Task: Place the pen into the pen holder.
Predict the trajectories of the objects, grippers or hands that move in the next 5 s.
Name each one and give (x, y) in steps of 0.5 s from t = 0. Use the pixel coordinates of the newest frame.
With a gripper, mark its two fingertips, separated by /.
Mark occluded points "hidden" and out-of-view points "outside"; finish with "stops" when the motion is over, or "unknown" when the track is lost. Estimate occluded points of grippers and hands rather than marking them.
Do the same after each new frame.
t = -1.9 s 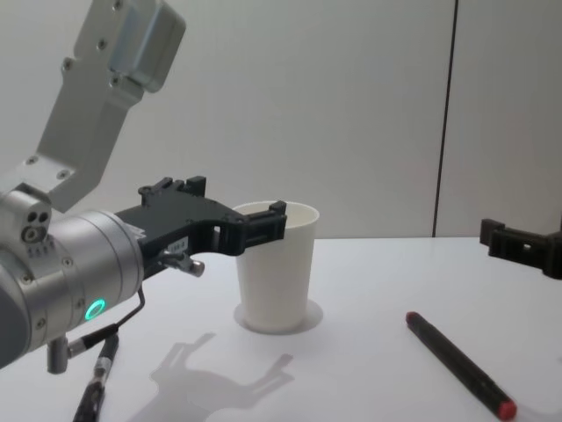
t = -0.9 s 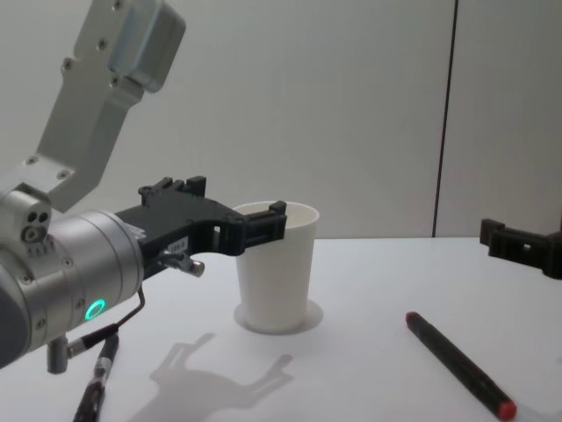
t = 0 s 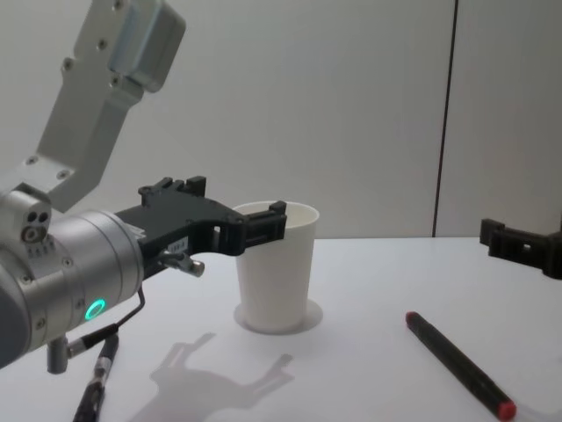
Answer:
black marker with red ends: (459, 365) (459, 365) (459, 365) (459, 365) (459, 365) (459, 365) (458, 365) (454, 365) (451, 364) (449, 341) (435, 291)
right gripper: (487, 229)/(560, 220) (484, 230)/(560, 221) (472, 244)/(553, 236) (455, 262)/(534, 258) (421, 274)/(499, 272) (393, 292)/(471, 288) (383, 310)/(456, 305) (405, 318)/(444, 314) (418, 323)/(436, 319) (418, 303)/(433, 300) (406, 262)/(422, 258)

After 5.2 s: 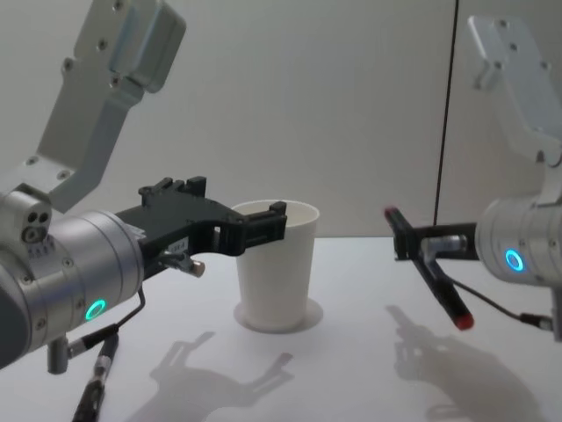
black marker with red ends: (427, 267) (394, 211) (361, 158) (343, 113) (329, 85) (292, 104) (255, 123) (233, 134) (233, 133) (233, 132) (246, 160)
right gripper: (400, 243)/(415, 239) (369, 189)/(387, 183) (337, 135)/(357, 127) (321, 91)/(340, 82) (309, 65)/(327, 55) (271, 85)/(289, 74) (233, 104)/(251, 94) (211, 115)/(229, 105) (212, 114)/(229, 104) (212, 113)/(230, 103) (212, 118)/(236, 105)

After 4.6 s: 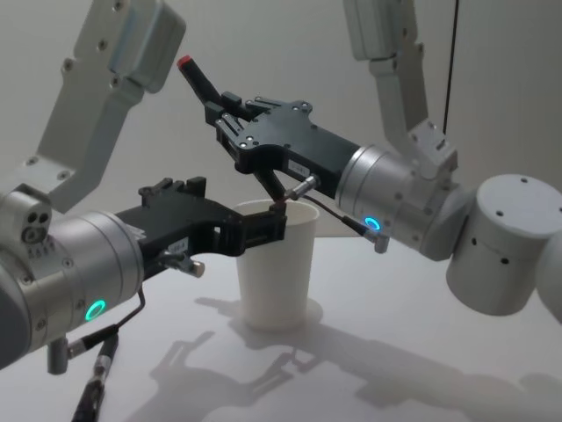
black marker with red ends: (234, 132) (249, 167) (261, 200) (263, 222) (265, 244) stops
left gripper: (198, 186)/(278, 213) (198, 186)/(278, 213) (198, 186)/(278, 213) (198, 186)/(278, 213) (198, 186)/(278, 213) (198, 186)/(278, 213) (198, 186)/(278, 213) (198, 186)/(278, 213) (173, 190)/(255, 216) (148, 195)/(231, 219) (125, 214)/(208, 234)
right gripper: (212, 113)/(230, 103) (212, 119)/(237, 105) (213, 123)/(247, 105) (220, 116)/(268, 92) (226, 109)/(289, 80) (278, 117)/(350, 92) (341, 130)/(421, 110) (404, 142)/(493, 128) (412, 149)/(502, 136) (421, 156)/(511, 144) (424, 159)/(515, 147)

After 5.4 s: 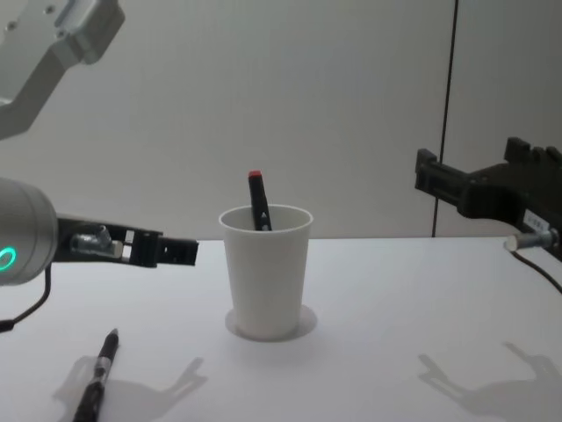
black ballpoint pen with silver tip: (97, 386) (97, 386) (97, 386) (97, 386) (96, 386) (94, 384) (91, 383) (90, 378) (92, 358) (96, 349) (106, 333)
left gripper: (109, 237)/(191, 252) (96, 270)/(183, 289) (84, 307)/(169, 326) (68, 336)/(152, 355) (60, 356)/(140, 375) (69, 363)/(126, 376) (79, 369)/(112, 377) (86, 370)/(101, 375) (88, 353)/(103, 358) (92, 346)/(107, 350) (101, 333)/(115, 338)

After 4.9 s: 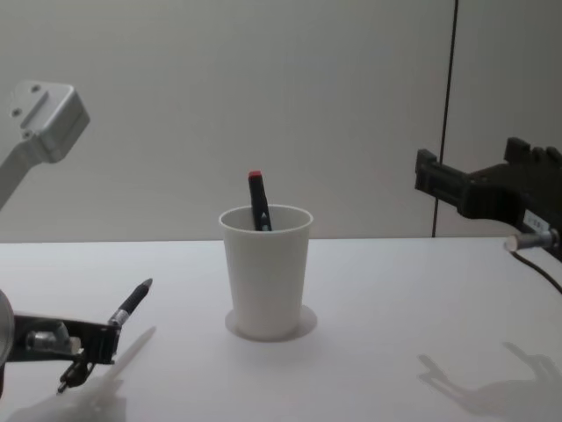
black ballpoint pen with silver tip: (105, 335) (110, 325) (114, 307) (117, 288) (121, 269) (129, 241) (136, 213) (168, 193) (205, 176) (242, 166) (267, 151)
left gripper: (100, 335)/(114, 339) (104, 326)/(119, 331) (107, 309)/(123, 313) (109, 291)/(126, 296) (112, 273)/(130, 279) (116, 245)/(135, 250) (120, 217)/(140, 222) (148, 199)/(167, 204) (182, 183)/(201, 188) (214, 176)/(233, 182) (236, 165)/(251, 171)

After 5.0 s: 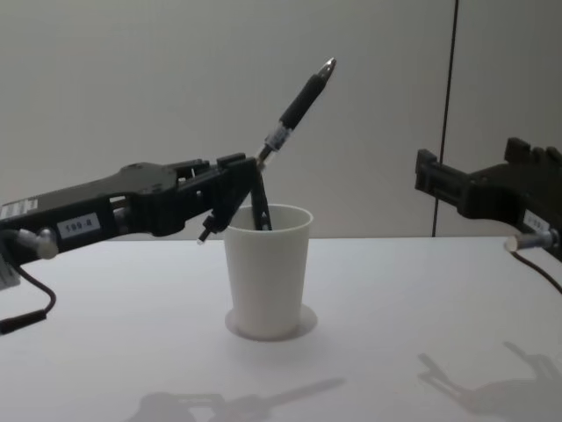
black ballpoint pen with silver tip: (267, 151) (272, 141) stops
left gripper: (236, 165)/(251, 171) (241, 159)/(256, 164) stops
right gripper: (424, 159)/(515, 147) (424, 159)/(515, 147) (399, 156)/(485, 144) (356, 151)/(434, 138) (316, 138)/(386, 130) (297, 95)/(355, 111) (298, 60)/(341, 95) (288, 55)/(324, 95) (268, 68)/(300, 97) (263, 87)/(289, 107) (261, 92)/(286, 110)

